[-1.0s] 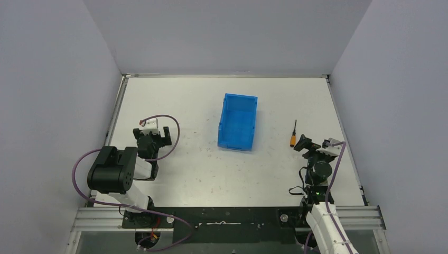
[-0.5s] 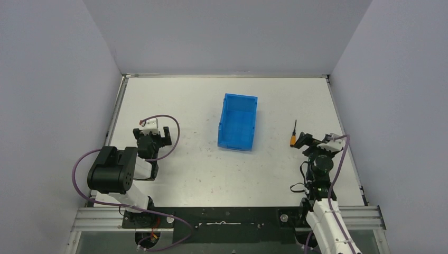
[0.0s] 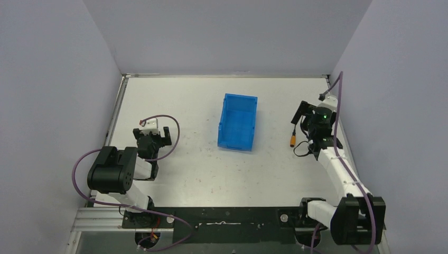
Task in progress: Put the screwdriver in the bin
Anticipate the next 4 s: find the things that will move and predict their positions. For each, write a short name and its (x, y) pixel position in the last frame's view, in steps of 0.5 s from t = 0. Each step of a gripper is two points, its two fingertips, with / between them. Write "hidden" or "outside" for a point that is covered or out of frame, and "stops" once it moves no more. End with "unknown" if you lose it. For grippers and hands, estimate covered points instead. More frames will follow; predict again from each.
orange-handled screwdriver: (293, 135) (293, 135) (290, 131) (273, 96) (238, 112) hidden (234, 131) stops
right gripper: (293, 122)/(324, 131) (286, 139)/(304, 142) (286, 136)/(294, 137) (270, 112)/(277, 112) (236, 123)/(243, 123) (233, 134)/(239, 134) (228, 132)/(246, 132) (247, 121)/(280, 122) (264, 126)/(298, 128)

